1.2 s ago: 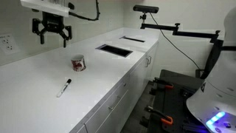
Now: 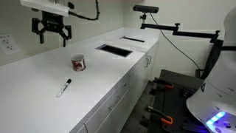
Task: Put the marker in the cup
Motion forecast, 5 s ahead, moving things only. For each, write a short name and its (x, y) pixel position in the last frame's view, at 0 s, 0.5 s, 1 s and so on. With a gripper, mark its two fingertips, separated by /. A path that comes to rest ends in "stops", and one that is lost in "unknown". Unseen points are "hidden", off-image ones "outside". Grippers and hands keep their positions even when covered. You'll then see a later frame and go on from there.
white marker with black cap: (64, 88) (64, 88) (64, 88) (64, 88) (63, 87) (61, 85) (60, 67) (67, 56) (74, 47) (80, 48) (80, 55)
gripper: (64, 47)/(43, 43) (66, 50)/(45, 48) (66, 73)/(48, 72) (70, 85)/(53, 84) (68, 84)/(59, 84) (65, 83)/(62, 83) (62, 64)/(59, 64) (71, 53)/(69, 53) (77, 43)/(75, 43) (83, 42)/(80, 42) (83, 48)/(80, 47)

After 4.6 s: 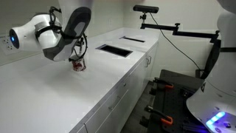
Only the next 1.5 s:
white marker with black cap: (80, 49) (80, 56) (79, 59) (79, 60)
gripper: (83, 43)/(81, 43) (82, 48)/(80, 48) (82, 47)/(75, 45) (79, 42)/(68, 38)

